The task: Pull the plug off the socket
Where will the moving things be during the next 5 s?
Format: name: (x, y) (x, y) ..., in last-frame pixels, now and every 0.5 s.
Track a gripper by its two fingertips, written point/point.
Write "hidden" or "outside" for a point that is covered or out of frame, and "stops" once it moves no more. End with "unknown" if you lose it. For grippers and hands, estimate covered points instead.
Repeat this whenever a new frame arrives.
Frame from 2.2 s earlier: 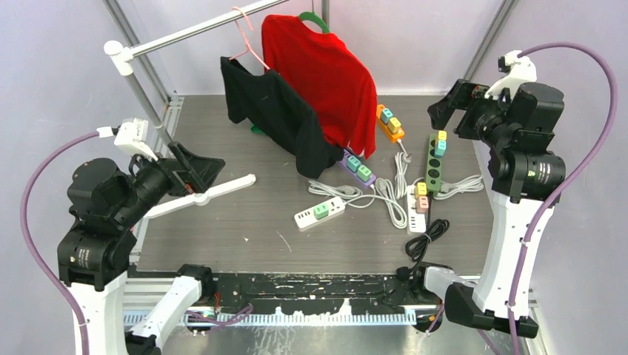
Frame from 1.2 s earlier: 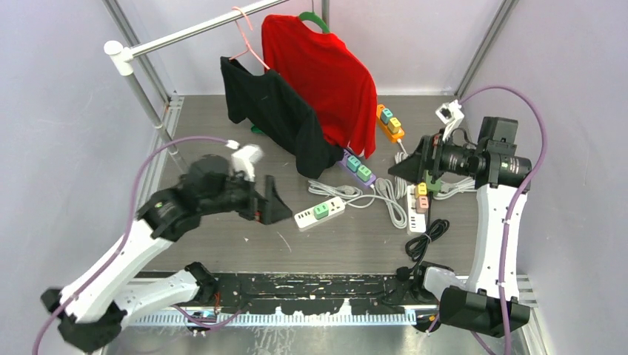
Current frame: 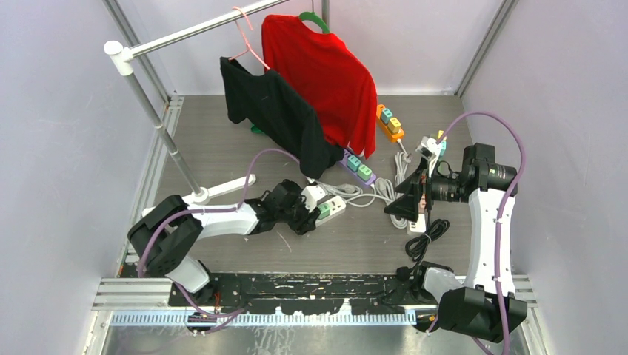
white power strip with grey cord: (321, 213) (331, 221) (354, 233) (363, 234) (363, 235) (362, 232) (359, 225) (356, 218) (353, 215) (343, 217) (329, 217)
green plug: (322, 211) (331, 219) (352, 232) (361, 231) (360, 231) (359, 227) (359, 219) (357, 208) (355, 204) stops
robot's left gripper: (307, 216)/(314, 226) (315, 224)/(321, 236) (338, 229)/(343, 244) (344, 230)/(349, 245) (344, 236)/(350, 249) (332, 225)/(348, 245) (319, 215)/(333, 209) (331, 220)/(341, 205) (343, 213)/(345, 207) (326, 216)/(329, 210) (312, 227)/(316, 221)
robot's right gripper: (385, 208)/(395, 189) (383, 221)/(384, 191) (369, 242)/(361, 216) (364, 239)/(359, 223) (361, 238)/(358, 229) (360, 231)/(358, 223) (361, 222)/(361, 214) (357, 211)/(357, 204) (355, 206)/(357, 200) (353, 210)/(354, 203) (354, 197)/(356, 193)

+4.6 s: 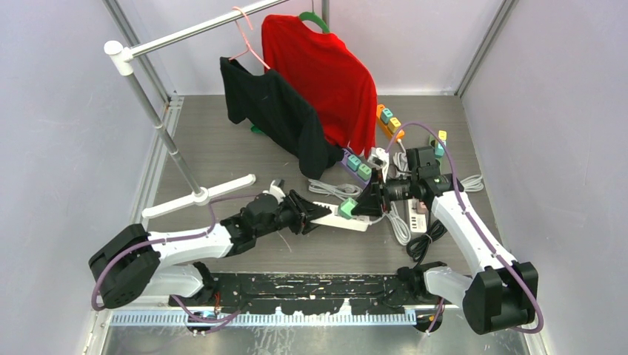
white power strip with grey cord: (339, 218) (325, 216) (308, 212) (278, 199) (251, 204) stops
green plug: (347, 208) (351, 204) (355, 201) (356, 201) (356, 200) (357, 200) (357, 199) (357, 199) (353, 200) (346, 202) (345, 202)
robot's left gripper: (326, 217)/(328, 211) (310, 228)/(314, 222) (299, 213)/(302, 208) (266, 199)/(267, 193) (243, 209)/(243, 202) (243, 214)/(244, 203) (236, 243)/(241, 215) (244, 231)/(258, 207) (288, 216)/(304, 217) (319, 202)/(343, 215) (331, 201)/(354, 215)

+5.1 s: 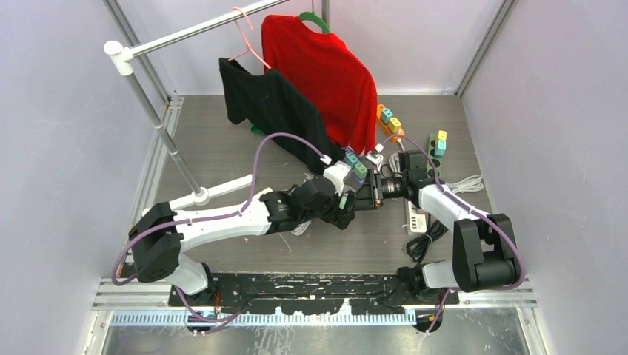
green plug: (345, 202) hidden hidden hidden hidden hidden hidden hidden (224, 233) stops
robot's left gripper: (333, 203)/(354, 215) (337, 207)/(348, 214) (306, 223)/(318, 228) (255, 232)/(268, 228) (234, 244)/(247, 238) (225, 239)/(237, 231) (213, 238)/(223, 228) (217, 235)/(226, 225) (216, 239)/(228, 226) (212, 246)/(230, 226) (226, 229)/(244, 210)
robot's right gripper: (345, 206)/(346, 208) (344, 206)/(346, 208) (352, 202)/(359, 203) (357, 201)/(365, 201) (358, 200)/(366, 200) (358, 200)/(367, 200) (359, 200)/(367, 200) (359, 200)/(368, 200) (360, 200)/(368, 200) (362, 200)/(371, 201) (383, 188)/(402, 183)

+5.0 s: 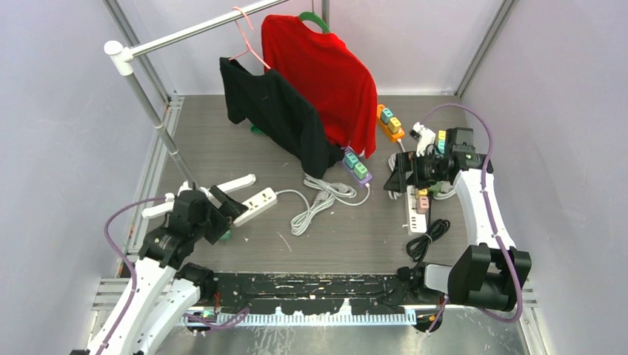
white power strip with USB ports: (416, 208) (416, 208) (416, 208) (416, 209) (412, 214) (388, 223) (365, 238) (345, 250) (343, 257) stops
pink plug: (422, 204) (422, 204) (422, 204) (421, 205) (422, 208) hidden hidden hidden (345, 249) stops
yellow plug: (421, 189) (421, 189) hidden hidden hidden (361, 212) hidden hidden (329, 243) stops
dark green power strip: (435, 162) (435, 162) (435, 162) (435, 162) (430, 163) (409, 166) (394, 169) (386, 174) stops
robot's left gripper: (229, 227)/(246, 208) (246, 217)/(256, 202) (253, 218)/(260, 203) (255, 218)/(261, 202) (259, 215)/(264, 201) (262, 213)/(268, 202) (266, 215)/(272, 204) (268, 218)/(275, 208) (269, 216)/(277, 209) (309, 216)/(322, 233) (334, 230)/(335, 259)
robot's right gripper: (385, 187)/(406, 182) (406, 191)/(434, 190) (400, 203)/(425, 202) (404, 209)/(423, 208) (406, 209)/(422, 206) (387, 216)/(397, 207) (357, 242)/(361, 230) (340, 256)/(342, 242) (347, 249)/(349, 231) (362, 238)/(363, 220) (368, 244)/(367, 226)

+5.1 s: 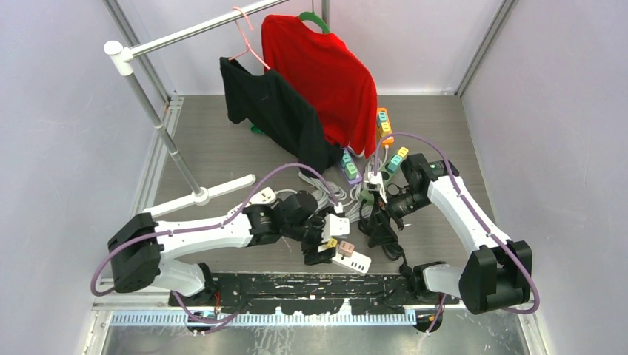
white power strip with USB ports: (343, 257) (346, 255) (348, 246) (351, 247) (353, 248) (355, 249) (356, 250) (357, 251) (358, 253) (361, 254) (364, 259)
pink plug: (345, 249) (347, 247) (350, 237) (352, 237) (353, 237) (355, 238) (355, 239) (356, 240) (358, 241) (359, 241) (364, 246)
yellow plug: (329, 243) hidden hidden hidden hidden hidden hidden hidden (344, 246) (346, 247) (349, 251)
robot's left gripper: (332, 235)/(332, 261) (333, 240)/(333, 253) (332, 234)/(334, 241) (334, 238)/(338, 245) (336, 239)/(339, 246) (340, 239)/(342, 246) (340, 239)/(343, 246) (341, 241)/(344, 248) (342, 243)/(345, 249) (343, 243)/(346, 249) (347, 246)/(350, 253)
robot's right gripper: (368, 245)/(368, 226) (368, 245)/(367, 226) (369, 246)/(367, 225) (370, 243)/(364, 219) (374, 249)/(362, 222) (359, 244)/(355, 221) (357, 241)/(355, 231) (358, 242)/(357, 233) (363, 248)/(359, 239) (363, 242)/(361, 234) (365, 249)/(363, 240)

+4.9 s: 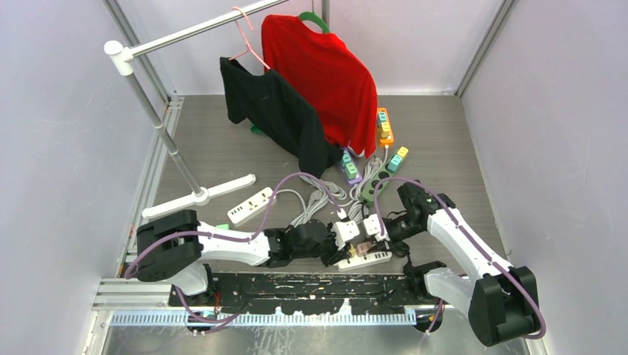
pink plug: (364, 247) (364, 242) (364, 230) (368, 213) (363, 201) (362, 198) hidden hidden hidden hidden hidden
robot's left gripper: (347, 246)/(349, 253) (346, 245)/(349, 252) (345, 244)/(348, 251) (328, 235)/(340, 256) (317, 206)/(339, 224) (326, 196)/(347, 203) (346, 196)/(370, 210) (351, 200)/(361, 209) (351, 200)/(361, 208) (329, 211)/(340, 218) (275, 229)/(287, 232)
robot's right gripper: (367, 251)/(363, 242) (366, 244)/(366, 235) (366, 232)/(366, 224) (371, 211)/(374, 206) (367, 198)/(369, 197) stops

